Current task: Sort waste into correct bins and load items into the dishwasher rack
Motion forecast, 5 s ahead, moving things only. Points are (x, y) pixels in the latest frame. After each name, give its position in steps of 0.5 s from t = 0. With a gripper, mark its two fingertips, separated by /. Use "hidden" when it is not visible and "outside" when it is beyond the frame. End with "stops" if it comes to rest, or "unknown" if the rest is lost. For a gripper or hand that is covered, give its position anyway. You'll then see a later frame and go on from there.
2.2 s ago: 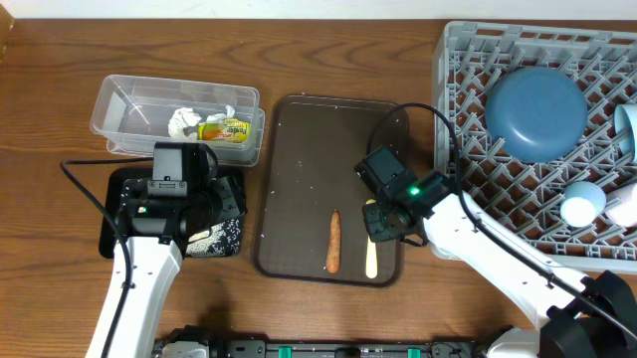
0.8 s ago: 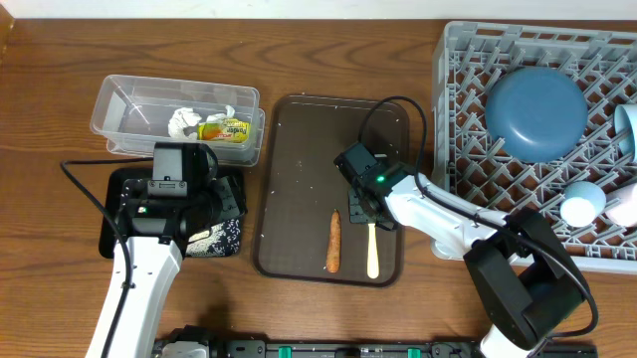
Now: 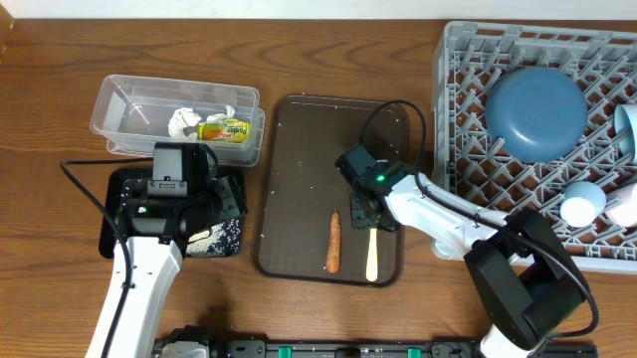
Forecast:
pale yellow spoon: (373, 242) (372, 237) (374, 229) (389, 223) (412, 213) (458, 193) (470, 195) (465, 196) (460, 197) stops
robot's left gripper: (218, 200)/(243, 191) (218, 200)/(243, 191) (218, 200)/(243, 192) (218, 200)/(243, 192) (218, 200)/(244, 192) (218, 200)/(243, 192) (218, 200)/(243, 192) (218, 200)/(243, 192) (218, 200)/(243, 192) (217, 201)/(245, 192) (265, 203)/(296, 205)
robot's right gripper: (365, 218)/(380, 217) (365, 218)/(380, 217) (369, 201)/(384, 200) (376, 201)/(390, 200) (402, 180)/(416, 179) (464, 164)/(478, 165) (467, 167)/(480, 168) (461, 171)/(472, 172) (458, 173)/(476, 174) (457, 177)/(479, 179) (471, 155)/(525, 161)

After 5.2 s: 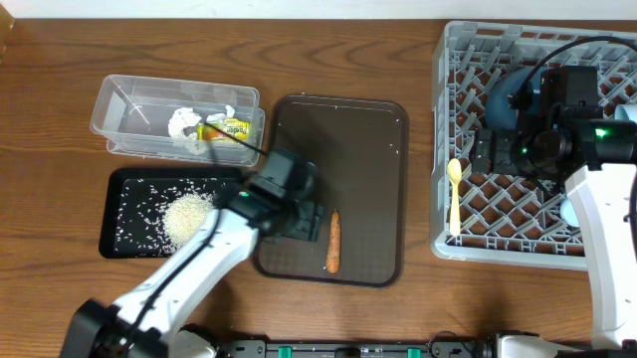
orange carrot: (333, 243) (333, 243) (333, 243) (335, 243) (336, 243) (322, 234) (271, 215) (195, 207) (154, 224) (154, 230) (153, 235)
robot's left gripper: (294, 214)/(324, 222) (309, 234)/(339, 240) (329, 234)/(359, 236) (330, 245)/(360, 243) (337, 245)/(351, 243) (339, 243)/(347, 242) (276, 205)/(283, 204) (179, 199)/(185, 194) (152, 223)/(157, 217) (150, 232)/(164, 216) (165, 209)/(191, 189)

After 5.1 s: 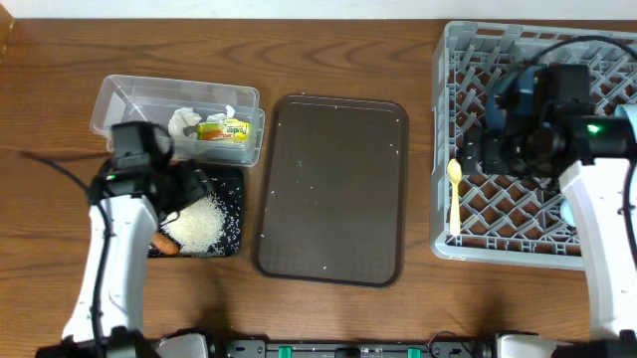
robot's left gripper: (175, 196)/(207, 178) (213, 240)/(257, 239) (194, 212)/(243, 212) (161, 213)/(219, 209) stops
robot's right gripper: (454, 156)/(506, 158) (407, 170)/(453, 163) (459, 146)/(511, 150) (486, 189)/(545, 197) (487, 217)/(545, 227) (486, 222)/(544, 232) (484, 243)/(541, 252) (486, 242)/(545, 250) (492, 200)/(554, 202) (489, 191)/(549, 193) (471, 200)/(528, 198)

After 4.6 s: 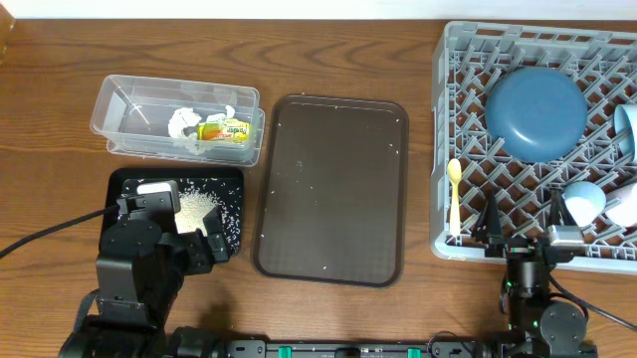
robot's left gripper: (159, 213)/(219, 209) (159, 213)/(219, 209) (159, 213)/(219, 209) (159, 213)/(219, 209) (159, 214)/(219, 209) (162, 228)/(218, 222) (163, 210)/(215, 203) (175, 204)/(227, 203) stops
robot's right gripper: (492, 190)/(552, 192) (466, 204)/(521, 200) stops

